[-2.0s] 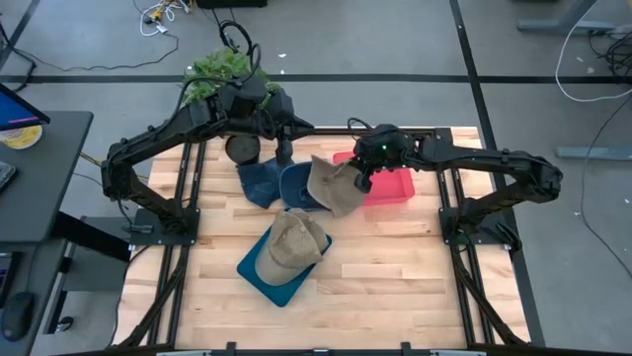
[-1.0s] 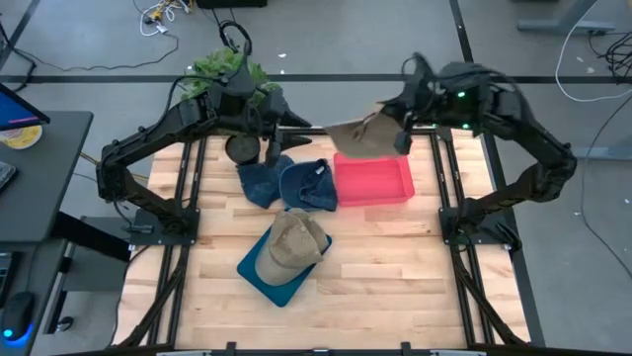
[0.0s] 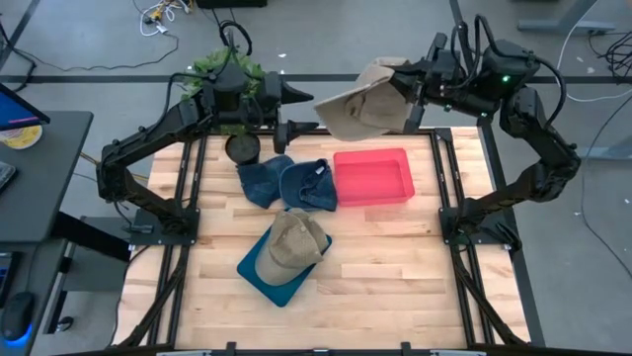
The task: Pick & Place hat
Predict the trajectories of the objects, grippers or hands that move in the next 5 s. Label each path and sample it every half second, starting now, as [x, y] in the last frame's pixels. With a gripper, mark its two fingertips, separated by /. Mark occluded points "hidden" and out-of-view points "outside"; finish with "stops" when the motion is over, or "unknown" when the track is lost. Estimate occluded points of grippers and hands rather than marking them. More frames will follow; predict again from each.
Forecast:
tan baseball cap: [365, 102] [356, 98] [352, 97] [352, 97] [342, 92] [333, 86] [321, 98] [308, 122] [294, 146] [308, 159] [317, 163]
robot's left gripper: [313, 99]/[318, 125] [316, 98]/[320, 122] [317, 106]/[319, 115] [318, 111]/[318, 112] [310, 97]/[311, 98] [295, 88]/[295, 89] [280, 96]/[280, 97] [271, 121]/[271, 122] [257, 145]/[257, 146] [269, 159]/[269, 159] [277, 160]/[278, 161]
robot's right gripper: [377, 71]/[377, 71] [360, 70]/[360, 70] [362, 65]/[362, 65] [361, 68]/[362, 66] [368, 89]/[374, 70] [378, 97]/[382, 74] [389, 90]/[392, 81] [368, 107]/[368, 102] [356, 119]/[348, 121] [349, 128]/[338, 134] [351, 143]/[337, 149]

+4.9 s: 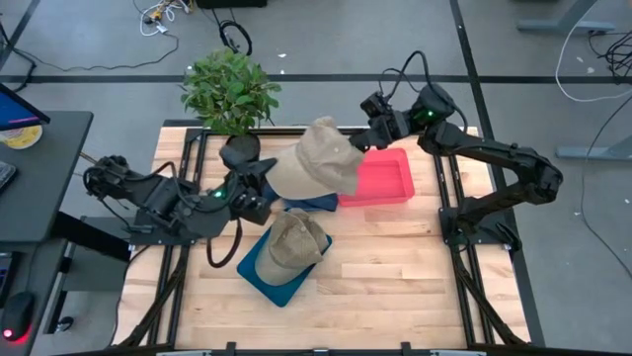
tan baseball cap: [316, 162] [320, 164] [319, 166] [318, 168] [316, 167] [339, 167] [312, 194] [298, 213] [294, 219] [290, 218] [289, 226]
robot's left gripper: [276, 159]/[276, 159] [278, 161]/[279, 162] [278, 156]/[279, 157] [273, 146]/[281, 164] [247, 138]/[264, 161] [232, 140]/[252, 161] [219, 123]/[241, 141] [216, 115]/[240, 129] [221, 112]/[244, 126] [225, 107]/[247, 122] [234, 107]/[252, 125]
robot's right gripper: [351, 141]/[337, 148] [346, 140]/[337, 145] [342, 143]/[340, 144] [341, 142]/[340, 143] [342, 142]/[340, 143] [340, 148]/[338, 149] [311, 176]/[310, 176] [294, 204]/[293, 203] [291, 209]/[290, 209] [289, 206]/[288, 205] [284, 210]/[282, 209]

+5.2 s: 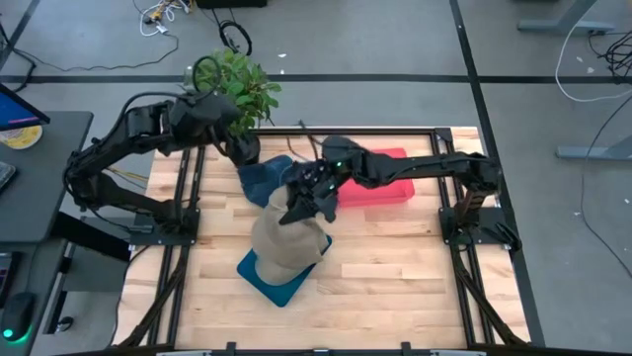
tan baseball cap: [287, 232] [288, 245] [290, 247] [292, 246] [294, 245] [296, 245] [298, 247] [299, 249] [300, 250] [296, 250] [288, 249]
robot's left gripper: [243, 115]/[258, 134] [260, 154]/[262, 176] [272, 183]/[270, 205] [284, 199]/[278, 222] [282, 207]/[272, 230] [285, 212]/[275, 234] [289, 214]/[279, 235] [295, 216]/[286, 234] [287, 229]/[287, 229] [276, 232]/[275, 232] [269, 235]/[269, 235]
robot's right gripper: [280, 222]/[278, 221] [287, 243]/[284, 241] [303, 244]/[300, 242] [297, 241]/[295, 239] [291, 237]/[290, 235] [293, 242]/[291, 241] [293, 243]/[291, 241] [293, 243]/[291, 241] [294, 244]/[292, 242] [298, 248]/[292, 240] [297, 240]/[289, 230]

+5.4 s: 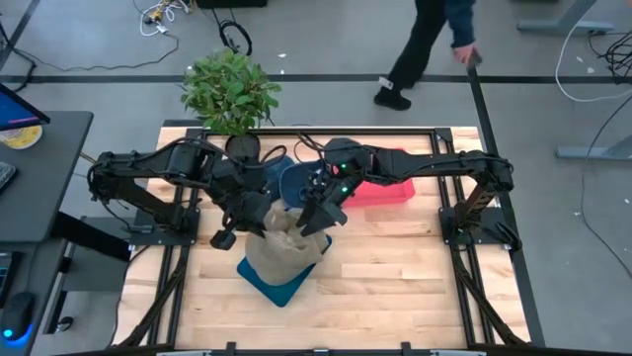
robot's left gripper: [265, 237]/[265, 237] [262, 235]/[262, 235] [267, 242]/[267, 242] [269, 248]/[269, 248] [263, 259]/[263, 259] [263, 255]/[263, 255] [266, 255]/[266, 255] [275, 240]/[275, 244] [283, 210]/[284, 223] [275, 192]/[277, 204] [260, 189]/[260, 190]
robot's right gripper: [302, 236]/[298, 228] [312, 238]/[308, 230] [322, 218]/[319, 209] [324, 213]/[322, 204] [321, 208]/[321, 199] [320, 207]/[320, 198] [320, 207]/[320, 198] [319, 206]/[319, 196] [317, 203]/[319, 193] [326, 209]/[330, 198] [327, 195]/[331, 183]

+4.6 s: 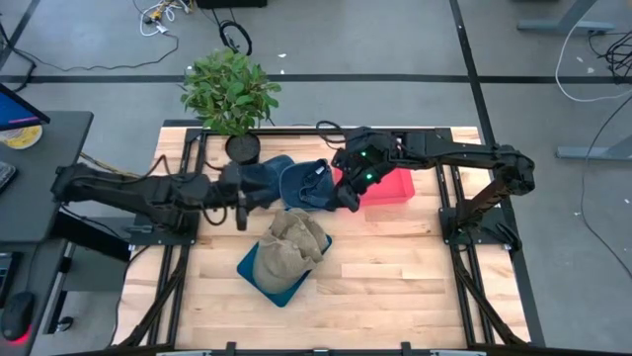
blue denim cap: [265, 181] [265, 181] [265, 181] [265, 181] [265, 181] [265, 181] [267, 181] [268, 180] [268, 179] [260, 166] [251, 148]
robot's left gripper: [271, 187]/[274, 197] [256, 189]/[256, 190] [248, 197]/[248, 207] [243, 197]/[242, 212] [253, 198]/[250, 211] [256, 192]/[254, 205] [258, 192]/[255, 204] [257, 197]/[257, 198] [250, 187]/[250, 187] [241, 158]/[242, 158] [231, 125]/[231, 125]
robot's right gripper: [326, 206]/[331, 194] [326, 190]/[331, 179] [326, 193]/[329, 183] [327, 198]/[330, 188] [317, 194]/[320, 185] [309, 188]/[313, 180] [305, 181]/[309, 173] [305, 180]/[309, 171] [306, 183]/[309, 174] [307, 184]/[310, 175] [306, 195]/[308, 189]

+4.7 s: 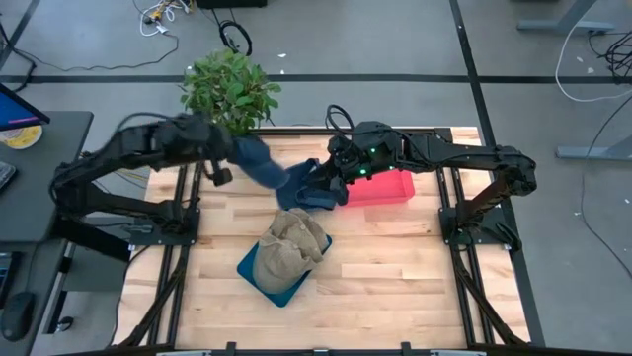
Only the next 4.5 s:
blue denim cap: [257, 161] [248, 139] [257, 115] [265, 115] [273, 116] [281, 112] [319, 116] [357, 120] [379, 134] [385, 151]
robot's left gripper: [240, 144]/[240, 144] [227, 113]/[228, 113] [232, 96]/[232, 96] [236, 97]/[236, 97] [242, 101]/[242, 101] [245, 103]/[245, 103] [242, 98]/[247, 109] [233, 82]/[247, 107] [235, 85]/[249, 109] [250, 115]/[258, 136]
robot's right gripper: [308, 186]/[310, 176] [304, 205]/[304, 200] [298, 196]/[298, 191] [301, 179]/[299, 176] [301, 146]/[298, 149] [300, 147]/[300, 147] [305, 146]/[305, 146] [356, 142]/[356, 142] [400, 160]/[400, 160] [403, 179]/[403, 178]

